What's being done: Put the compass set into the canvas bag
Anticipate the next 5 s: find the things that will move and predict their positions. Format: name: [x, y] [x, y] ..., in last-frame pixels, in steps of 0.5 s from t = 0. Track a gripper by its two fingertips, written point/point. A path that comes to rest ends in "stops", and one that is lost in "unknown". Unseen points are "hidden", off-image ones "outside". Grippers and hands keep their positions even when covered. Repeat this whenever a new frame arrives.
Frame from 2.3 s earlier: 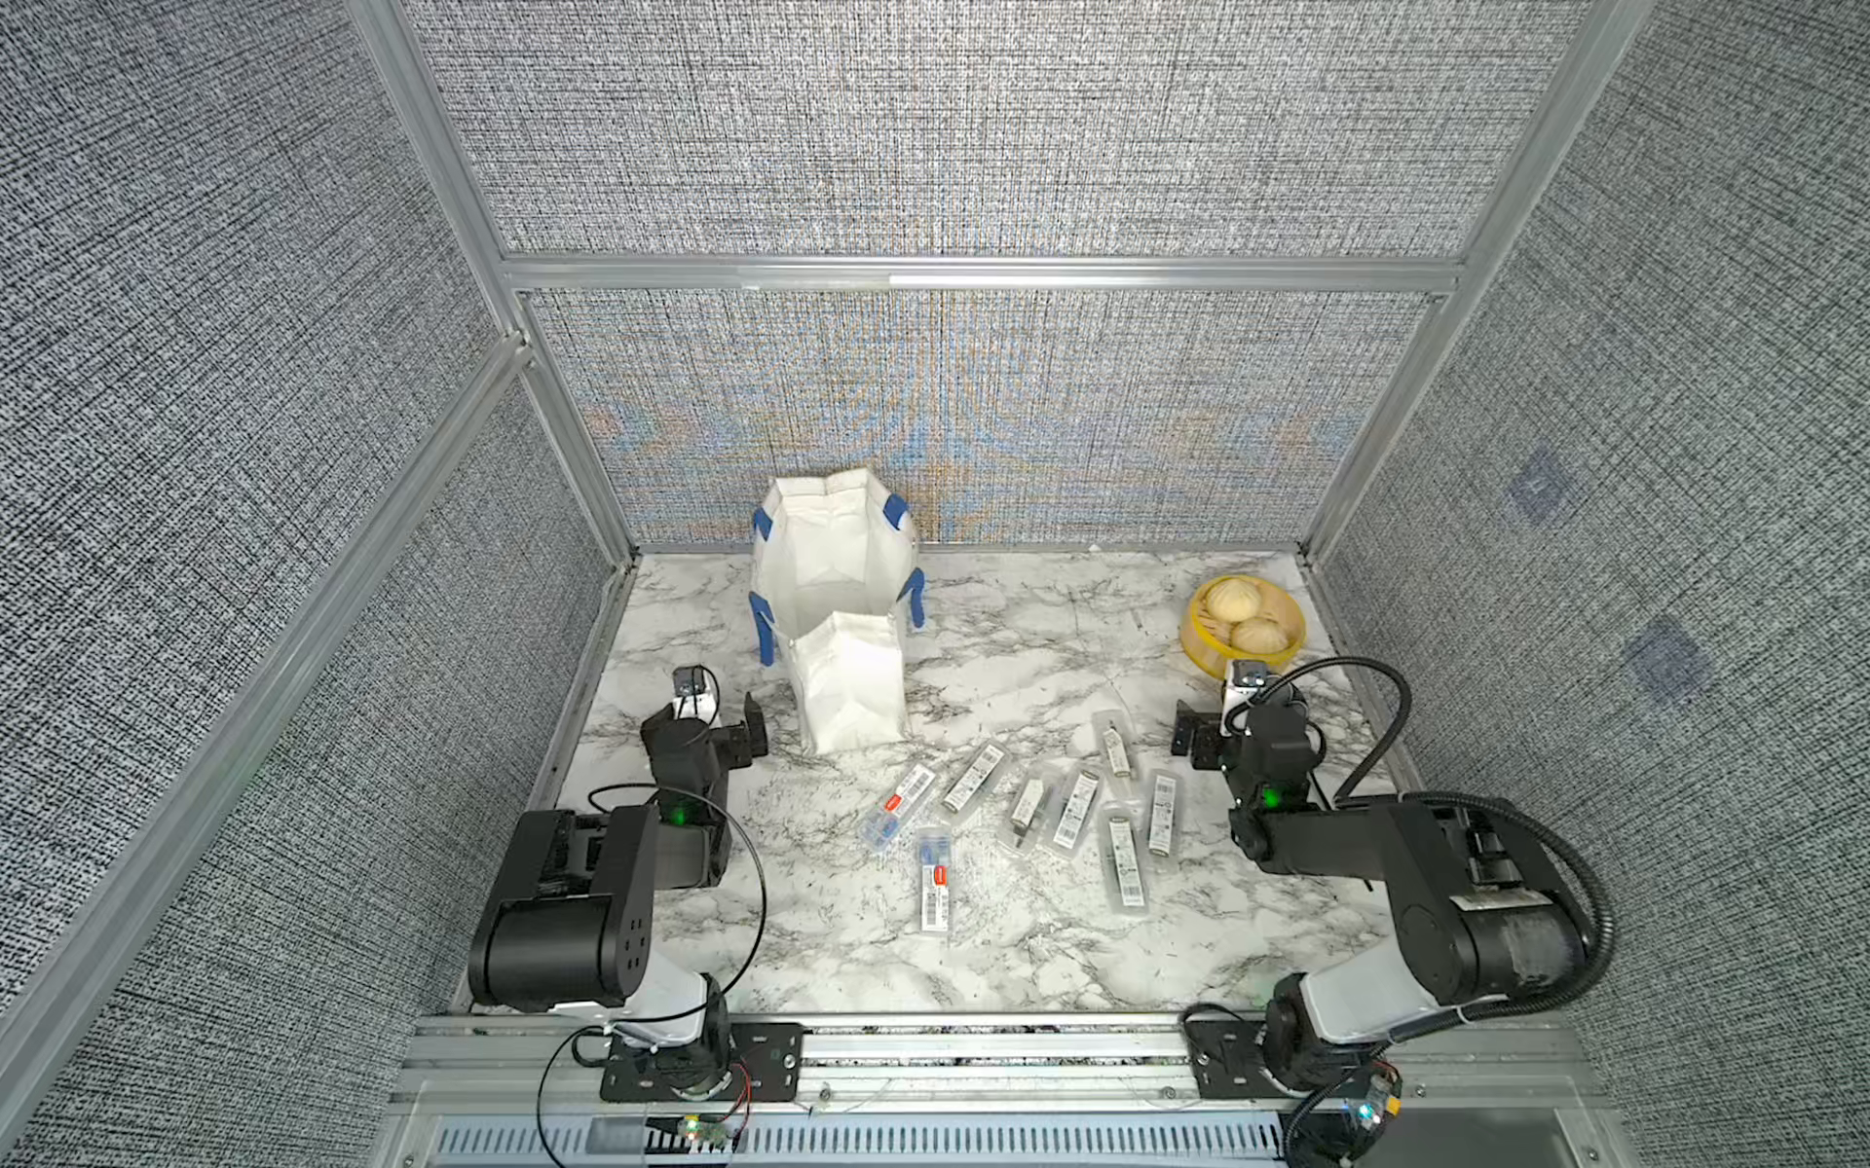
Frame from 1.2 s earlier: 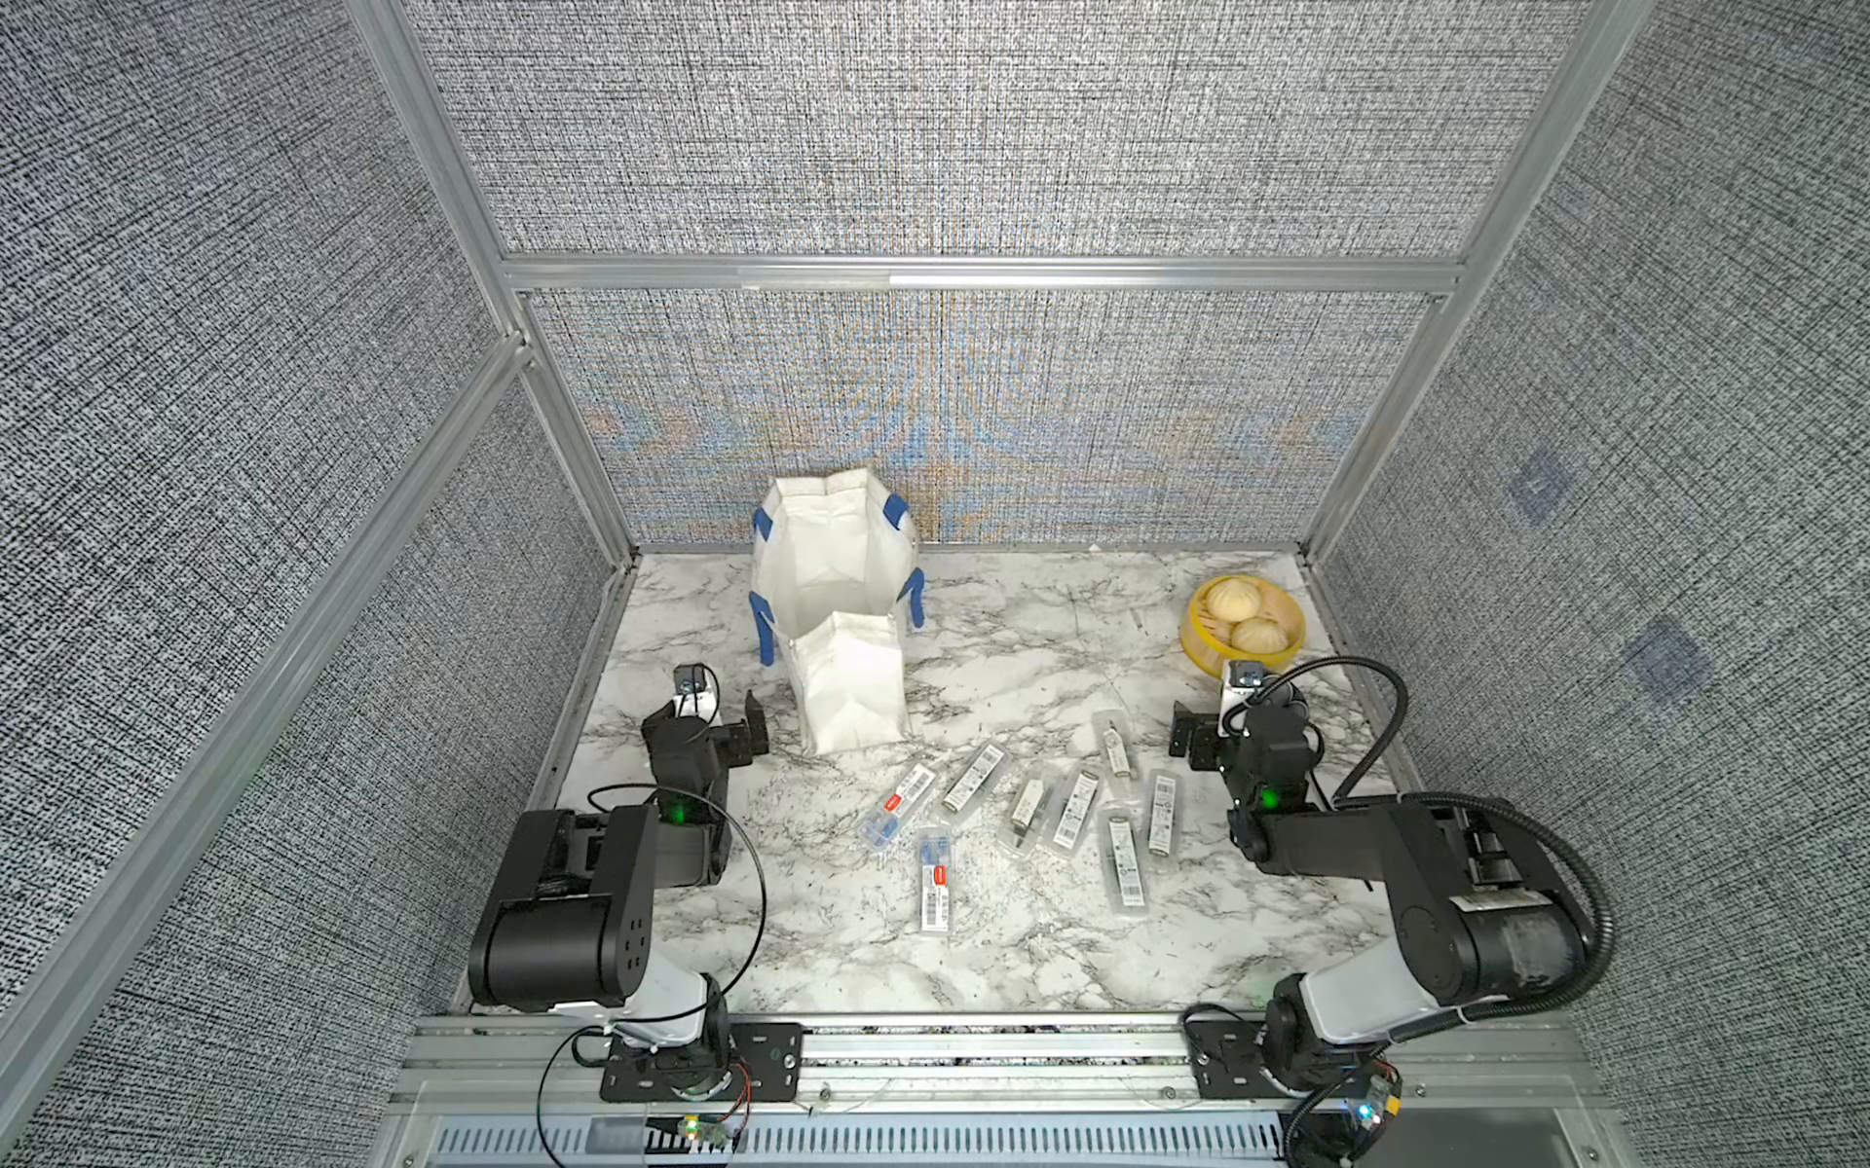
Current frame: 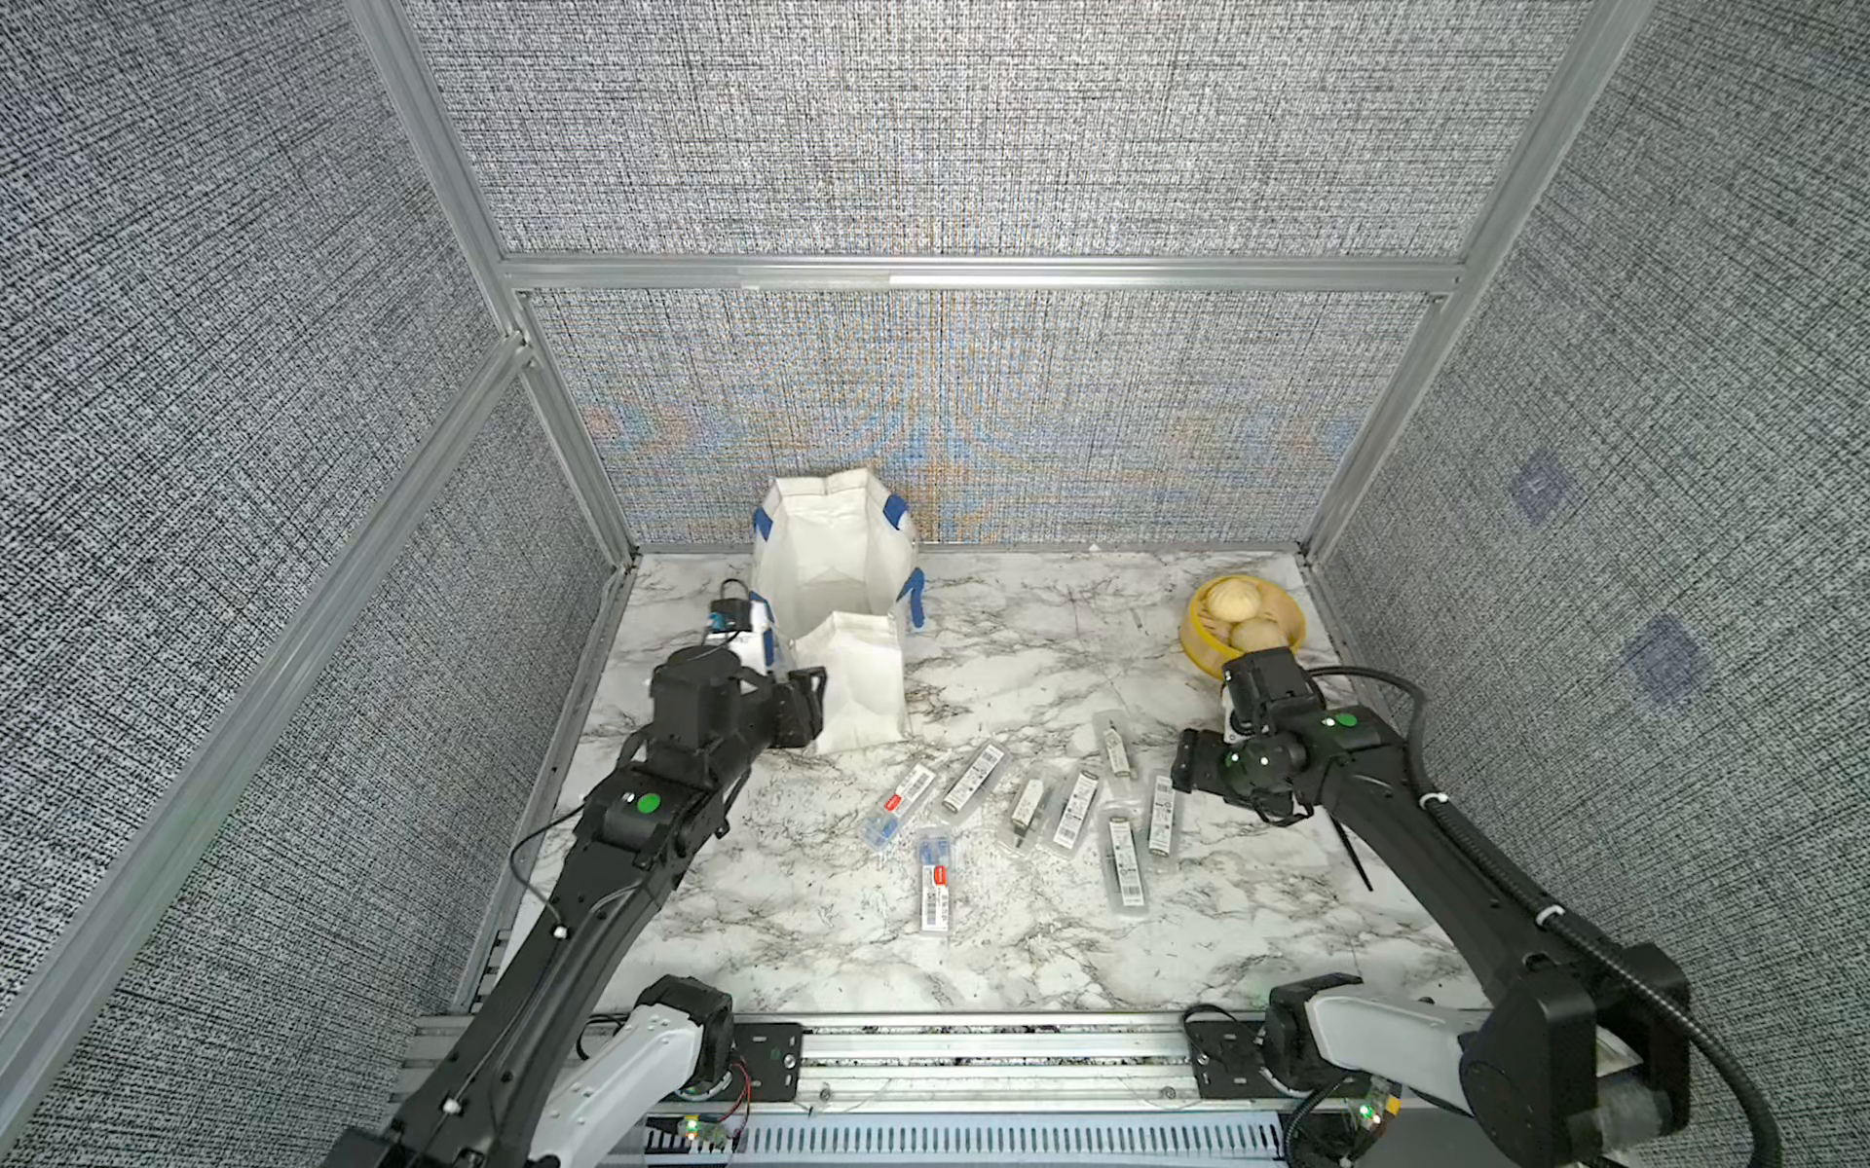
clear compass case: [1163, 812] [1163, 812] [1163, 812] [1163, 808] [1153, 764] [1090, 705] [1066, 685] [1056, 665] [991, 600] [879, 543] [845, 570]
robot's left gripper: [774, 675]/[821, 672] [925, 681]/[969, 694] [982, 705]/[1022, 723] [990, 705]/[1029, 725] [1002, 699]/[1040, 717] [1034, 674]/[1071, 684] [1057, 671]/[1074, 675] [1058, 668]/[1067, 669] [1010, 569]/[1021, 572] [833, 512]/[846, 512] [834, 549]/[845, 550]
robot's right gripper: [1174, 773]/[1239, 790] [1149, 817]/[1211, 831] [1143, 823]/[1194, 835] [1149, 837]/[1189, 845] [1148, 800]/[1170, 802] [1071, 725]/[1094, 718] [1048, 709]/[1070, 701] [1038, 721]/[1083, 704] [1045, 757]/[1093, 736] stops

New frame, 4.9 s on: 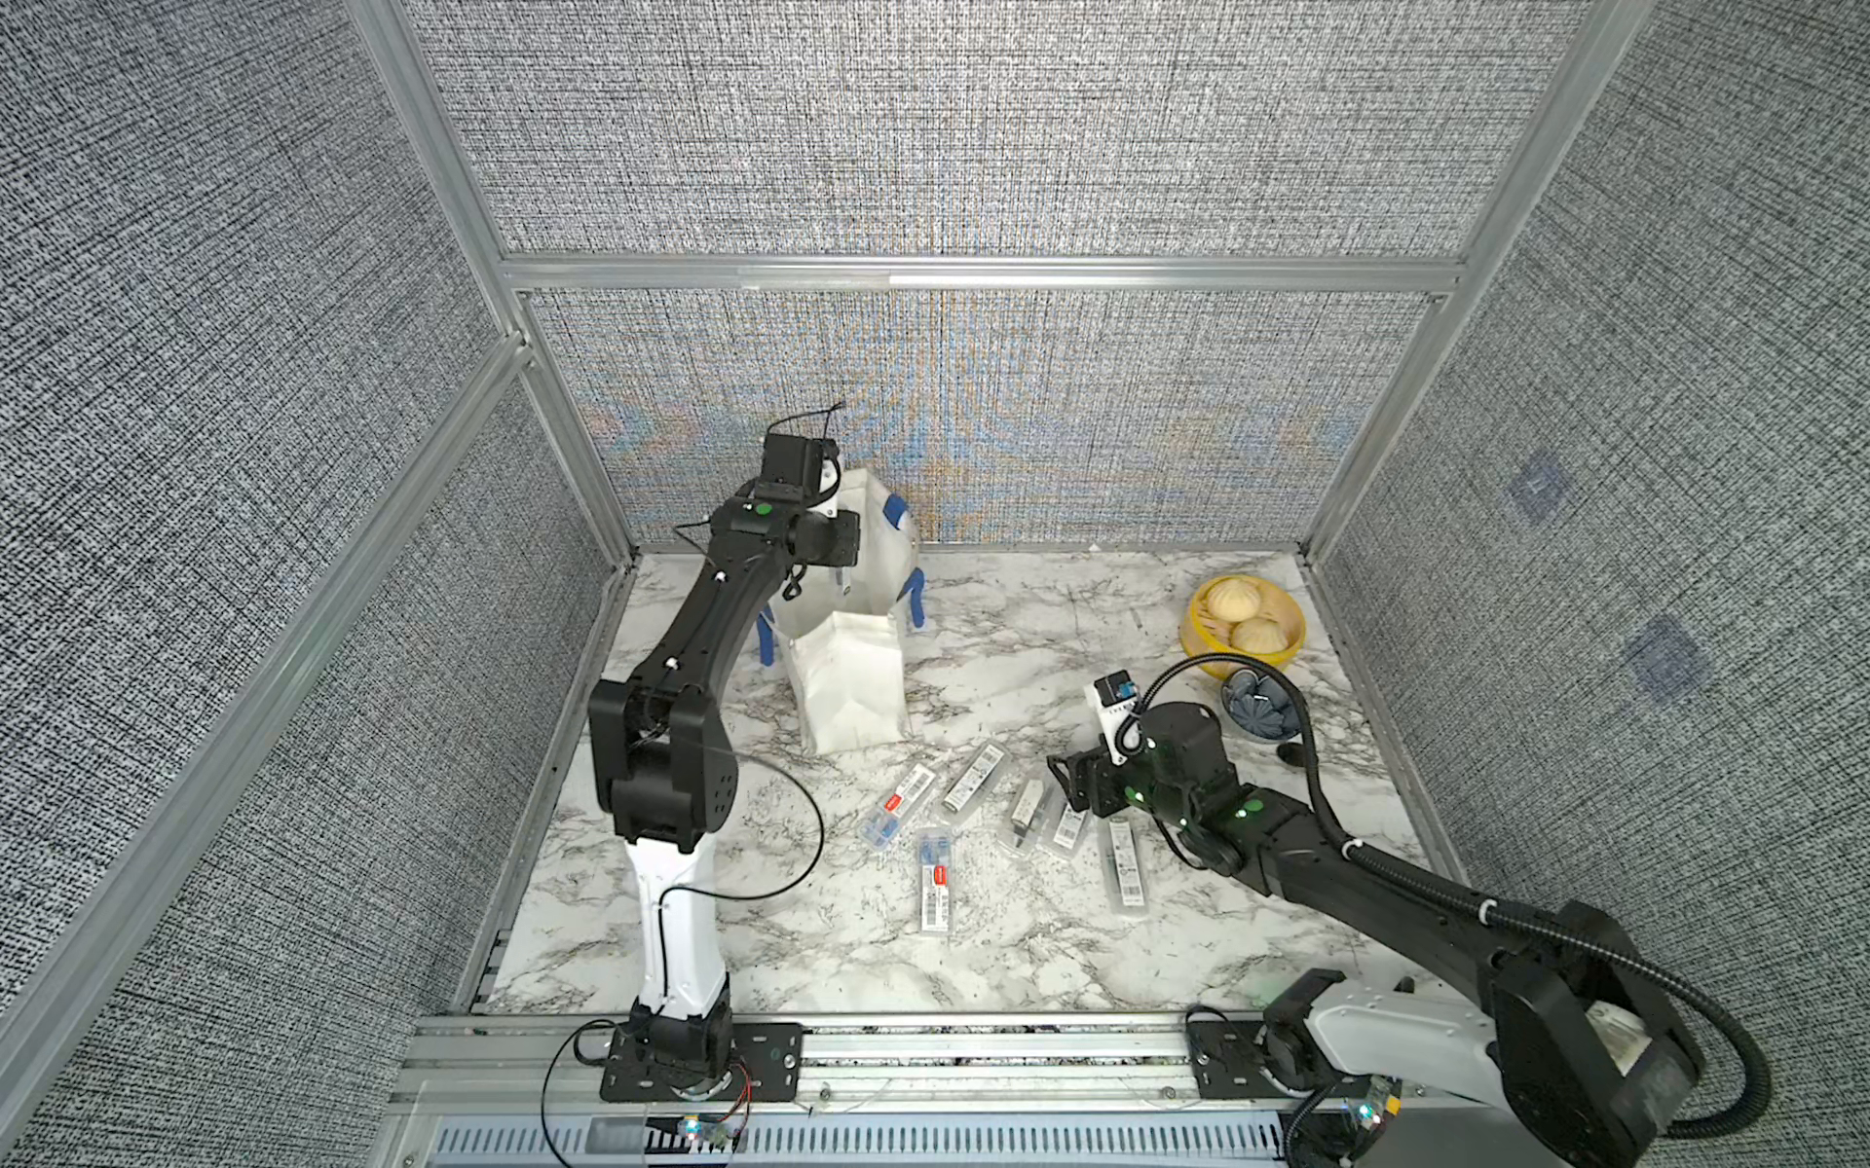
robot's left gripper: [835, 539]/[846, 540] [836, 590]/[846, 591] [843, 621]/[854, 621] [837, 595]/[861, 596] [831, 563]/[858, 565] [877, 595]/[905, 600] [891, 604]/[918, 610] stops
robot's right gripper: [1048, 761]/[1097, 741] [1050, 760]/[1099, 741] [1050, 760]/[1100, 742] [1051, 759]/[1102, 742] [1075, 755]/[1131, 744] [1121, 772]/[1180, 774] [1100, 767]/[1153, 768] [1104, 754]/[1148, 754] [1115, 777]/[1157, 775] [1108, 769]/[1143, 768] [1117, 759]/[1141, 758]

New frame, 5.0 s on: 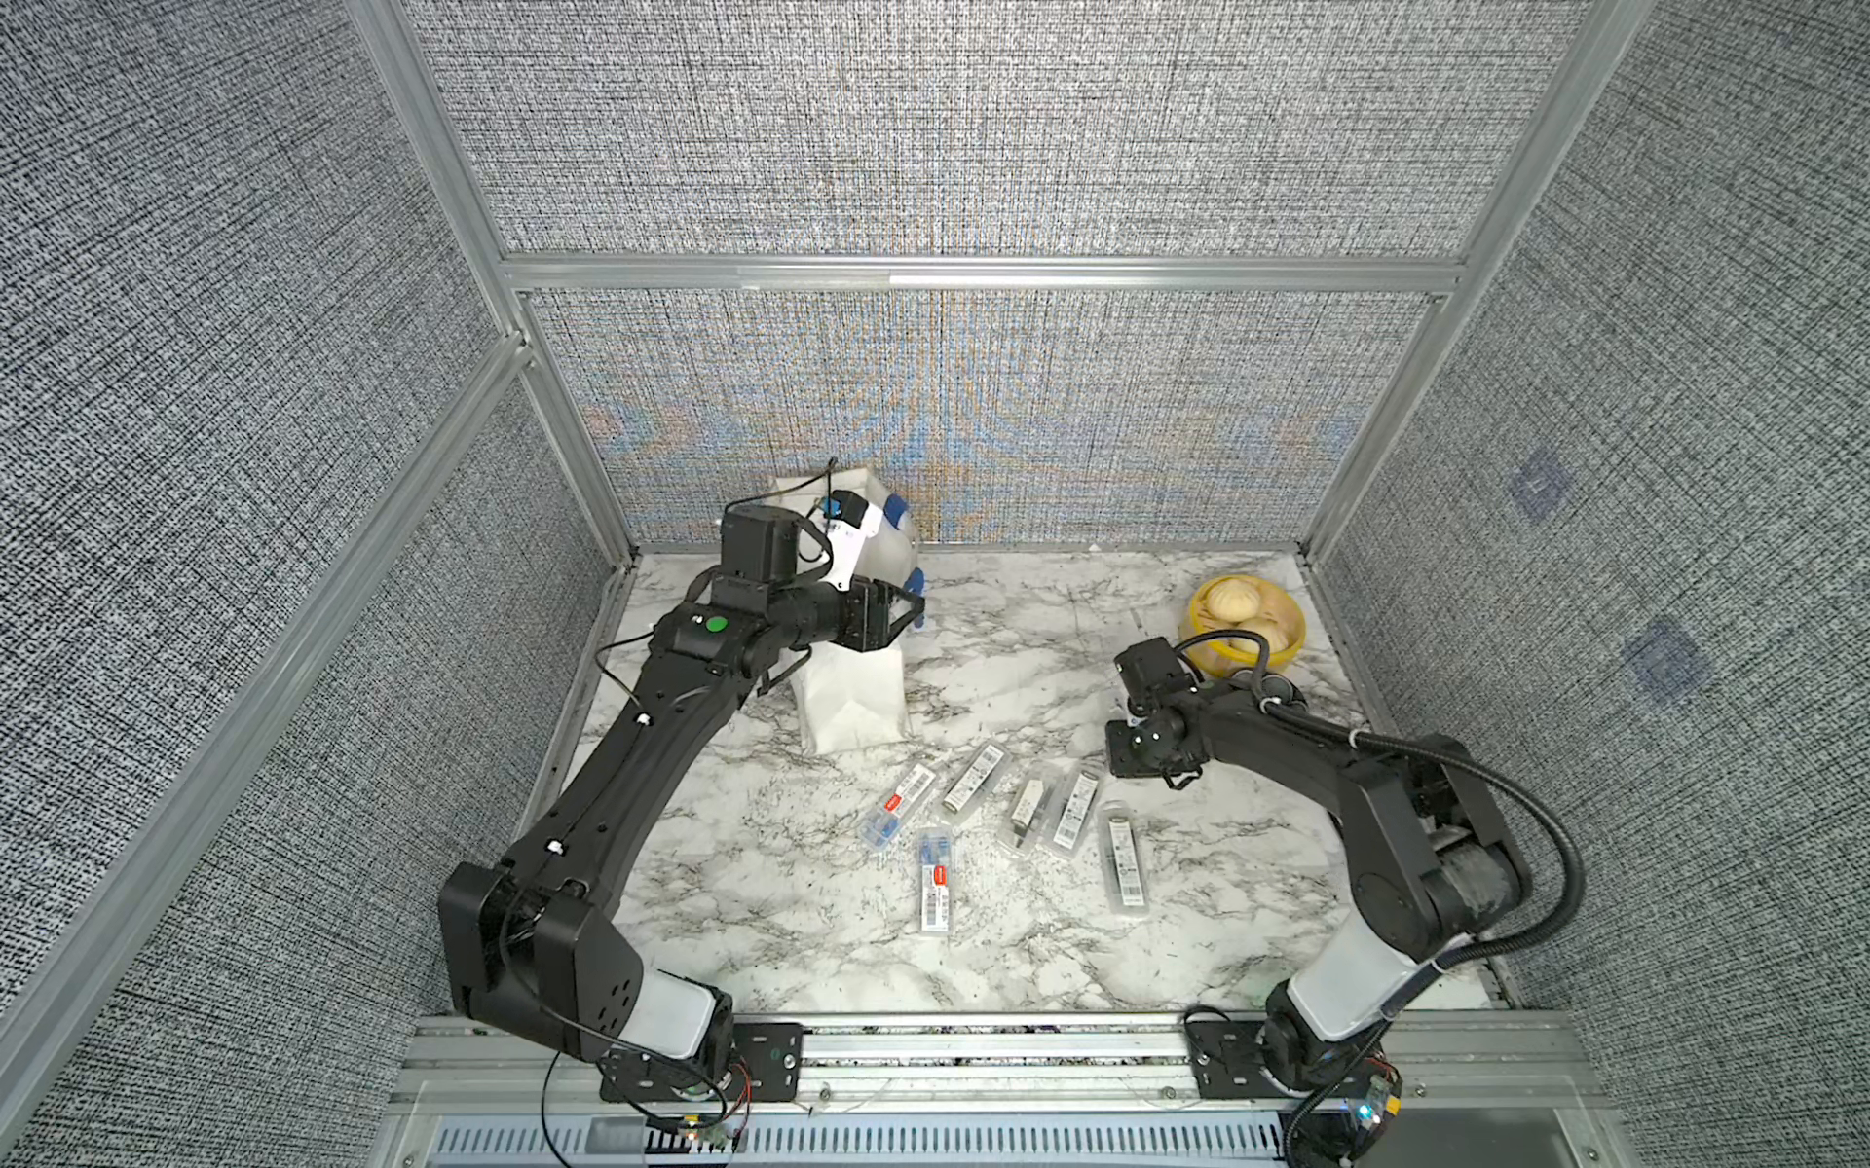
clear compass case: [1119, 736] [1119, 707] [1109, 697] [1102, 695] [1102, 693] [1072, 644] [963, 555] [849, 527] [839, 559] [846, 586] [850, 602]
robot's left gripper: [894, 598]/[923, 605] [1004, 615]/[1033, 624] [1064, 658]/[1096, 658] [1084, 671]/[1107, 668] [1096, 664]/[1104, 663] [1077, 623]/[1086, 622] [943, 500]/[954, 501] [825, 486]/[835, 486] [832, 528]/[841, 527] [848, 563]/[857, 562] [846, 588]/[857, 587]
robot's right gripper: [1117, 761]/[1141, 760] [1111, 735]/[1136, 735] [1100, 732]/[1124, 731] [1090, 730]/[1113, 730] [1077, 729]/[1118, 728] [1080, 751]/[1144, 749] [1078, 761]/[1136, 755] [1084, 772]/[1142, 772] [1104, 849]/[1166, 856] [1106, 877]/[1167, 881] [1105, 880]/[1154, 881]

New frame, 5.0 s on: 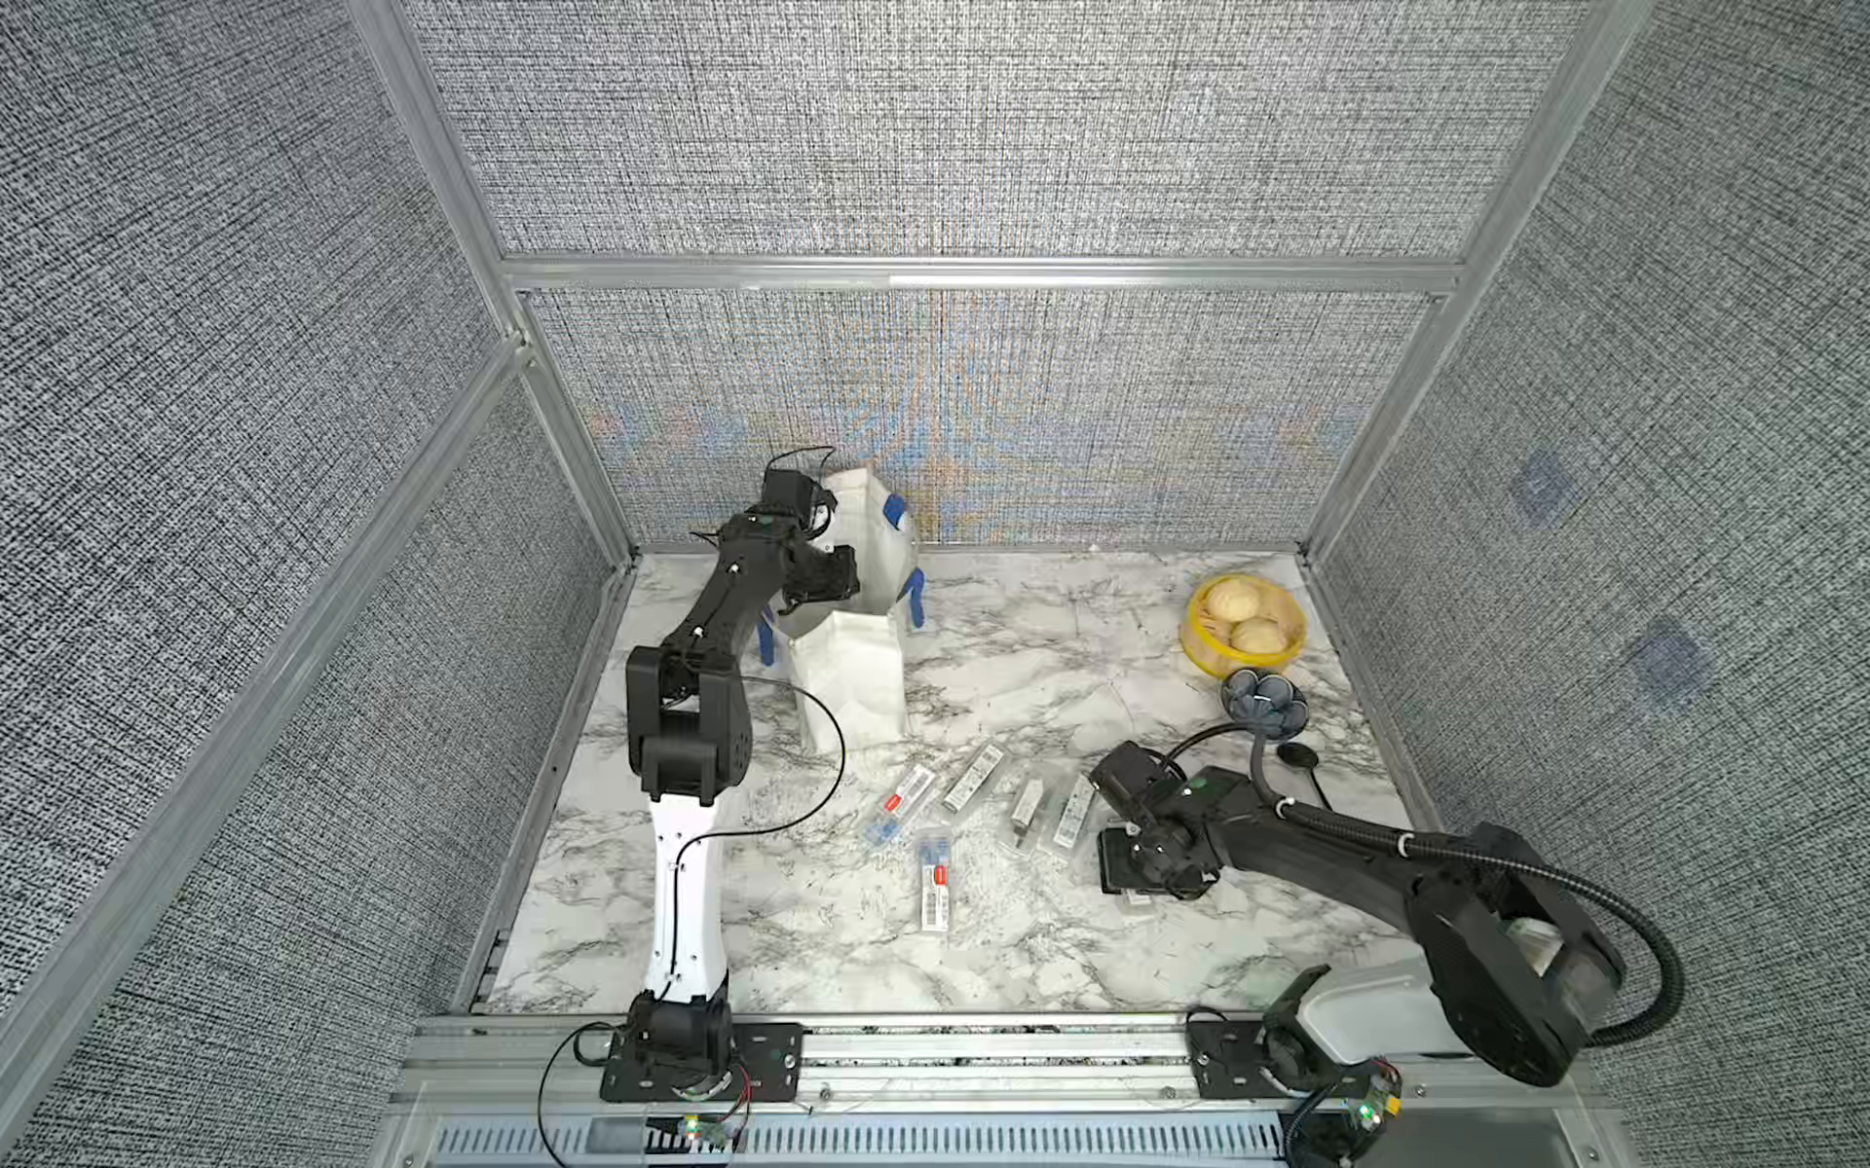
clear compass case: [1125, 858] [1124, 857] [1122, 849] [1109, 804] [1084, 762] [1068, 744] [1064, 742] [1056, 697] [1013, 619] [888, 520] [856, 558]
robot's left gripper: [846, 588]/[857, 587] [841, 568]/[862, 566] [836, 539]/[860, 539] [948, 609]/[972, 615] [1037, 686]/[1063, 687] [1050, 709]/[1072, 708] [1064, 707]/[1073, 706] [1068, 681]/[1077, 680] [1012, 562]/[1022, 563] [869, 470]/[880, 471] [839, 511]/[850, 511]
robot's right gripper: [1105, 880]/[1154, 881] [1108, 888]/[1150, 887] [1113, 877]/[1145, 876] [1095, 817]/[1127, 814] [1070, 794]/[1100, 789] [1054, 778]/[1083, 774] [1050, 778]/[1079, 774] [1045, 796]/[1104, 786] stops

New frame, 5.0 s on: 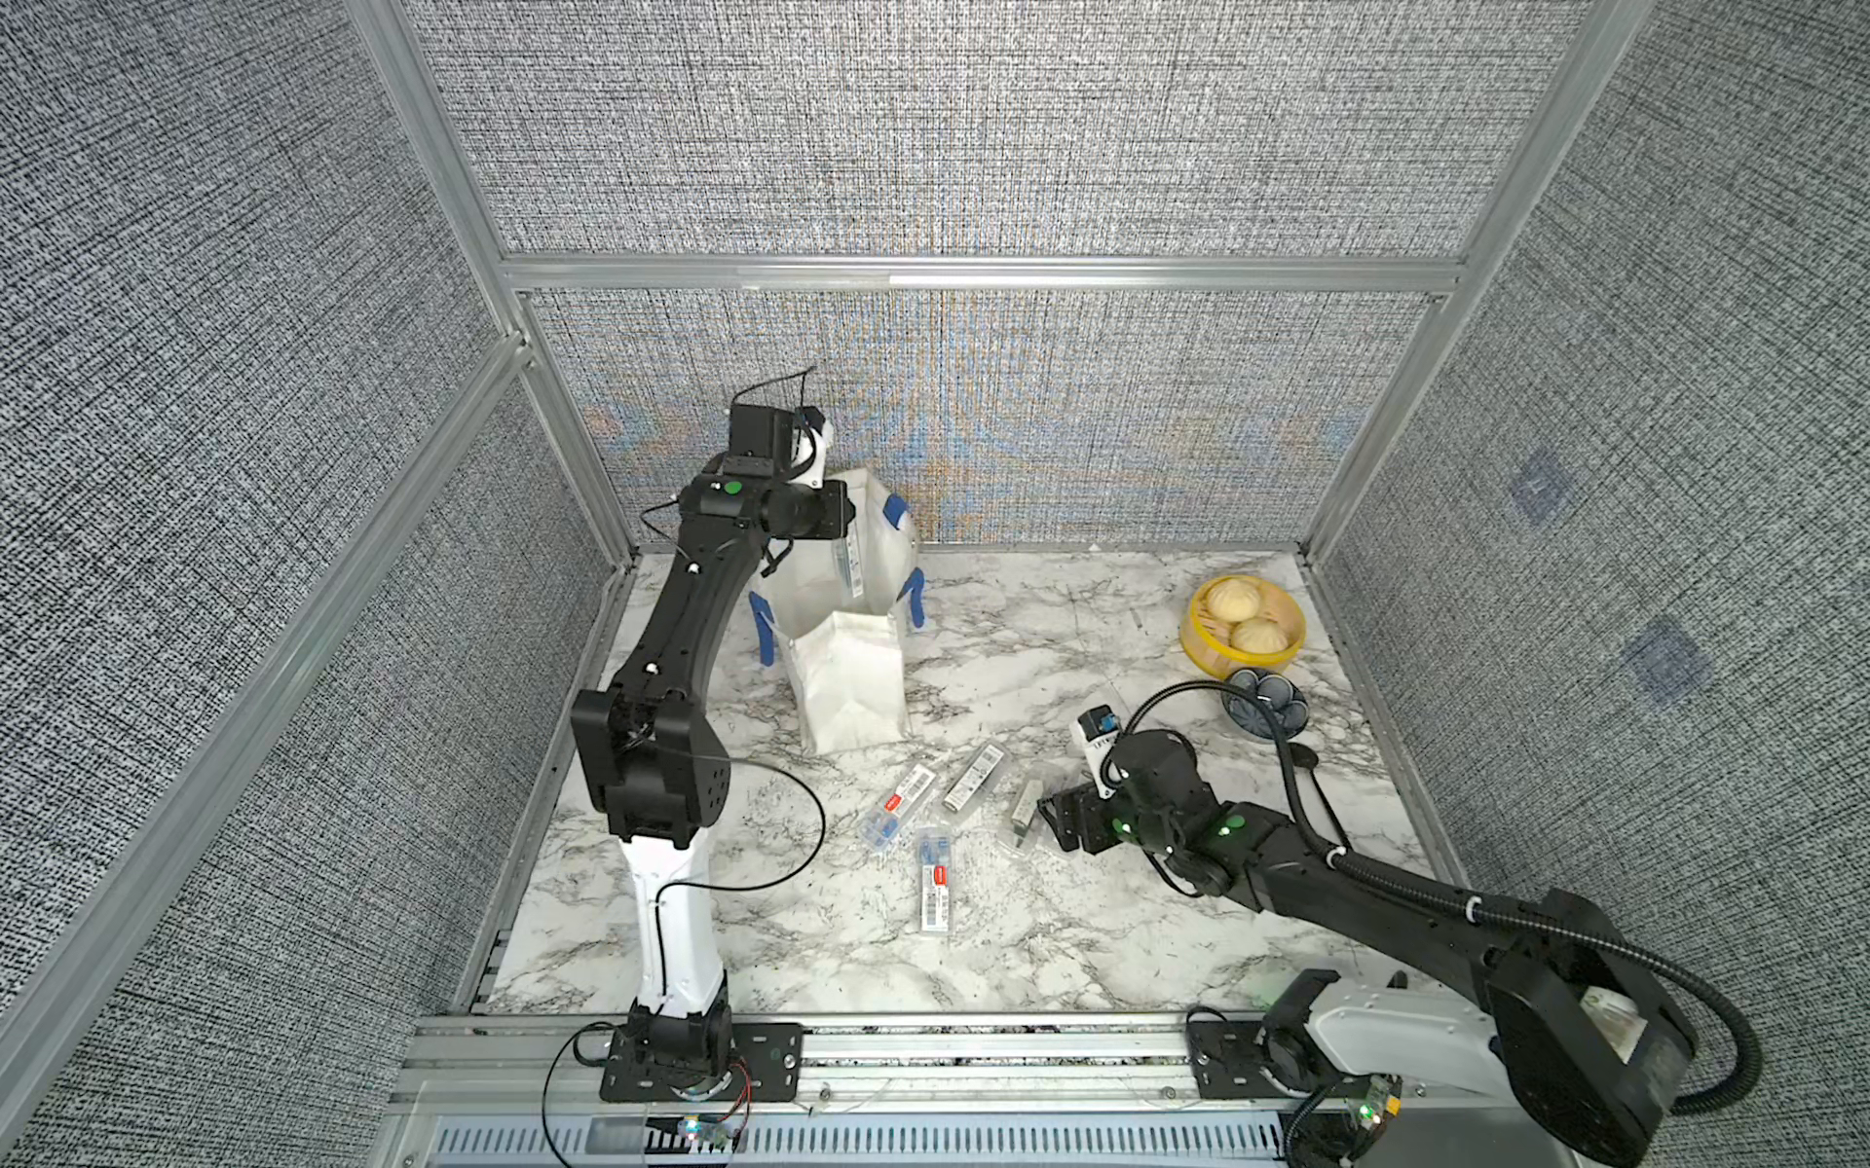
clear compass case: [1075, 809] [1075, 809] [1075, 809] [1075, 809] [1075, 809] [1075, 809] [1074, 810] [1072, 813] [1075, 816] [1085, 802] [1096, 777]
robot's left gripper: [839, 511]/[850, 511] [850, 572]/[860, 572] [848, 585]/[865, 585] [850, 551]/[871, 551] [875, 529]/[898, 531] [900, 606]/[921, 608] [907, 611]/[928, 614] [907, 611]/[928, 614] [907, 612]/[929, 614] [908, 601]/[931, 605] [1016, 641]/[1039, 647]
robot's right gripper: [1039, 805]/[1093, 785] [1040, 807]/[1093, 786] [1053, 803]/[1119, 787] [1075, 824]/[1138, 819] [1058, 816]/[1118, 815] [1049, 823]/[1109, 823] [1056, 833]/[1114, 830] [1057, 841]/[1105, 835] [1063, 844]/[1100, 841] [1086, 838]/[1116, 835] [1083, 795]/[1112, 789]

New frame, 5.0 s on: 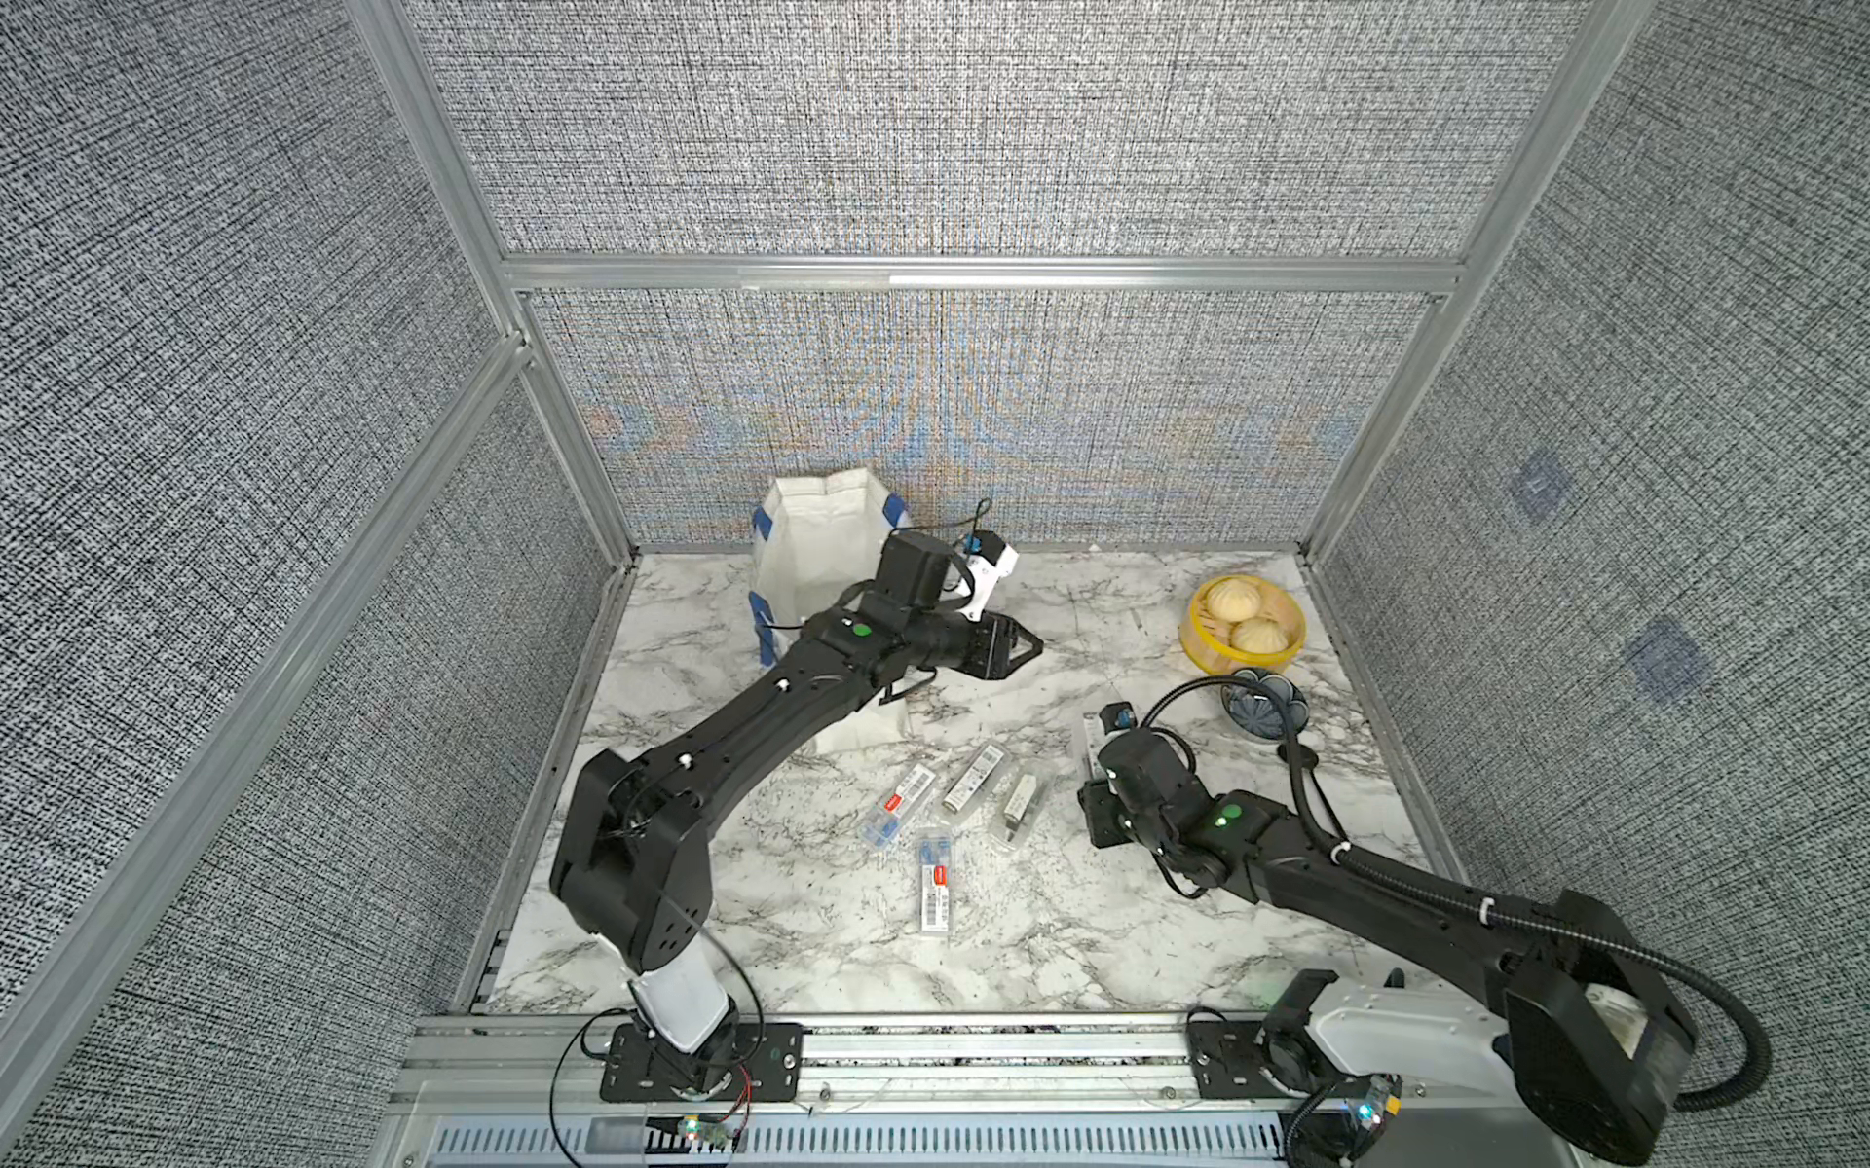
clear compass case: [1096, 777] [1087, 750] [1081, 745] [1081, 736] [1064, 681] [970, 582] [850, 543] [857, 579] hidden hidden hidden
robot's left gripper: [1016, 641]/[1039, 647] [1059, 682]/[1087, 687] [1081, 697]/[1095, 697] [1084, 692]/[1092, 693] [1069, 640]/[1079, 641] [953, 522]/[964, 524] [838, 502]/[849, 502] [845, 564]/[855, 563] [858, 593]/[868, 593] [857, 590]/[873, 589] [866, 559]/[884, 559]
robot's right gripper: [1083, 795]/[1112, 789] [1078, 780]/[1106, 775] [1068, 771]/[1096, 765] [1054, 773]/[1105, 763] [1054, 809]/[1110, 795] [1038, 800]/[1090, 784] stops

